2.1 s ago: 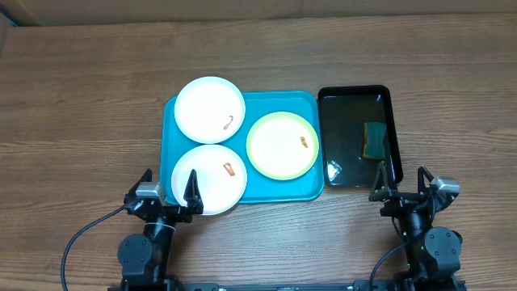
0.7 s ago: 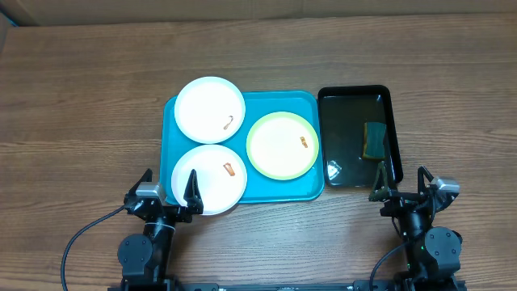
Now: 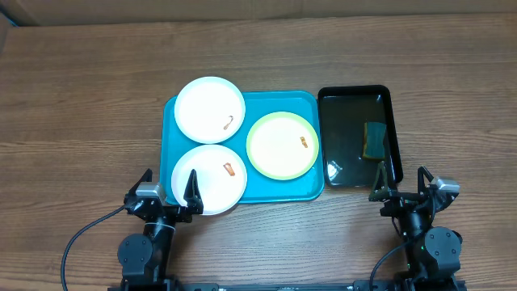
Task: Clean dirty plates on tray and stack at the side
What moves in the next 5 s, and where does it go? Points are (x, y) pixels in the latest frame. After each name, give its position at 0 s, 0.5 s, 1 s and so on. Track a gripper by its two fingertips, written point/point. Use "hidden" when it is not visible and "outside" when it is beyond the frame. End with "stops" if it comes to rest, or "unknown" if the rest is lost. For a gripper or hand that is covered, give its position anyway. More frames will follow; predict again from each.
robot's left gripper: (151, 171)/(192, 171) (160, 172)/(198, 174) (147, 142)/(190, 132) (200, 131)/(227, 124) (233, 142)/(265, 142) (236, 139)/(261, 138) (238, 139)/(253, 139) (242, 147)/(251, 146) stops
robot's right gripper: (382, 163)/(419, 168) (382, 163)/(419, 168) (382, 164)/(419, 168) (382, 163)/(419, 168) (381, 163)/(417, 167) (383, 159)/(421, 165) (367, 136)/(409, 151) (363, 132)/(397, 142) (357, 136)/(392, 143) (355, 138)/(385, 145) (369, 158)/(374, 159)

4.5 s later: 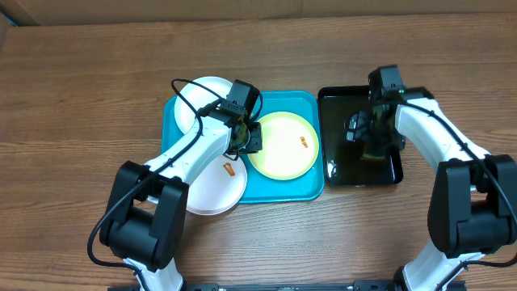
green and yellow sponge: (374, 141) (373, 147) (371, 152) (371, 154) (371, 154) (370, 154) (369, 154) (369, 154) (368, 155) (365, 157) (366, 146)
robot's left gripper: (243, 145)/(252, 144) (244, 146)/(253, 145) (241, 148)/(250, 147) (244, 146)/(244, 146) (238, 147)/(244, 146) (237, 147)/(245, 146) (237, 147)/(245, 146) (239, 147)/(243, 146) (238, 147)/(244, 146) (239, 147)/(239, 147) (237, 147)/(238, 147)
robot's right gripper: (355, 137)/(386, 143) (370, 158)/(373, 158) (353, 146)/(387, 153) (356, 147)/(384, 153) (354, 151)/(387, 158) (360, 142)/(379, 146) (356, 139)/(382, 145) (351, 144)/(379, 151) (363, 163)/(367, 164) (354, 155)/(378, 160) (369, 144)/(370, 144)

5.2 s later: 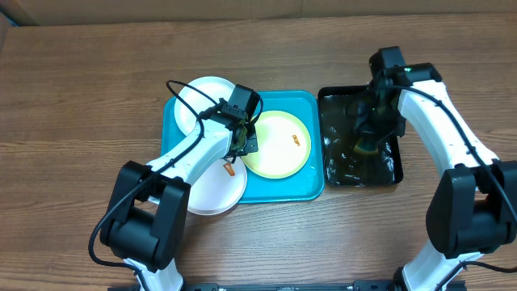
green and yellow sponge: (368, 140) (355, 136) (342, 129) (312, 132) (299, 135) (297, 142) (296, 146) (316, 138) (350, 124) (355, 131) (360, 138)
robot's right gripper: (368, 135)/(368, 135) (357, 131)/(357, 131) (339, 122)/(340, 122) (304, 123)/(304, 123) (304, 129)/(304, 129) (304, 135)/(304, 135) (292, 143)/(292, 143) (286, 130)/(286, 130) (352, 123)/(352, 123) (364, 137)/(365, 137) (353, 144)/(376, 149)

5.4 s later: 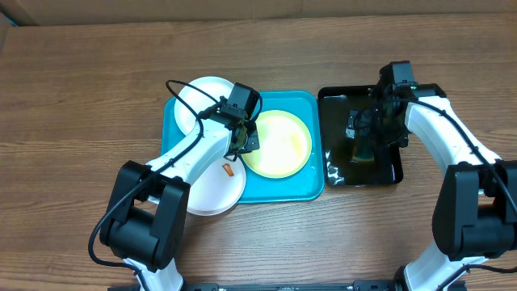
yellow-green plate: (276, 144) (278, 144) (279, 145) (277, 141) (275, 137) (279, 120) (292, 107) (317, 100) (331, 96) (336, 86) (340, 76)
robot's left gripper: (238, 144)/(244, 143) (241, 146)/(250, 145) (242, 148)/(248, 147) (246, 146)/(247, 146) (239, 138)/(239, 138) (240, 123)/(240, 123) (249, 103)/(250, 103) (286, 98)/(286, 98) (288, 91)/(289, 91) (311, 78)/(311, 79) (323, 57)/(323, 57)
robot's right gripper: (347, 133)/(383, 140) (347, 133)/(383, 140) (347, 133)/(383, 140) (347, 131)/(383, 139) (362, 112)/(399, 122) (436, 101)/(473, 121) (442, 103)/(479, 124) stops

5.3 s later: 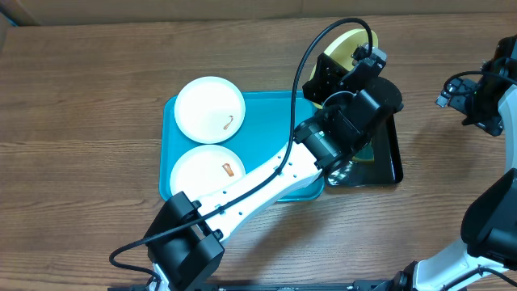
yellow-green plate: (343, 70) (349, 91) (332, 96) (209, 110) (86, 124) (105, 151) (100, 145) stops
robot's left gripper: (320, 56)/(320, 56) (323, 68)/(323, 68) (294, 76)/(295, 76) (142, 96)/(143, 96) (58, 151)/(58, 151) (69, 178)/(80, 161) (103, 178)/(122, 151) (142, 176)/(172, 161) (160, 190)/(184, 180) (172, 189)/(193, 181) (170, 193)/(193, 186)

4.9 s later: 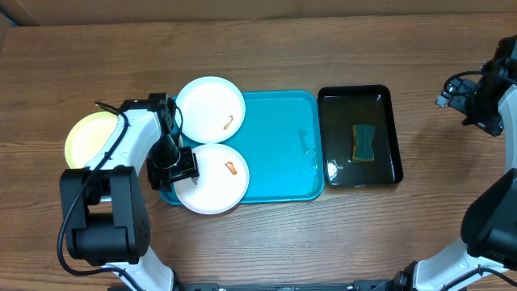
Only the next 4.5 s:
white plate with orange smear: (211, 179) (218, 177) (225, 176) (257, 162) (268, 155) (274, 156) stops
robot's left gripper: (171, 192)/(194, 184) (176, 192)/(186, 187) (190, 189)/(197, 186) (221, 176)/(228, 174) (230, 162)/(235, 161) (236, 166)/(241, 166) (234, 162)/(235, 162) (228, 162)/(240, 160) stops
robot's right gripper: (442, 103)/(479, 124) (442, 103)/(479, 124) (442, 103)/(479, 124) (442, 103)/(479, 124) (442, 103)/(479, 124) (442, 103)/(479, 124) (435, 97)/(470, 119) (380, 103)/(404, 128) (347, 140)/(384, 146) (353, 153)/(372, 156)

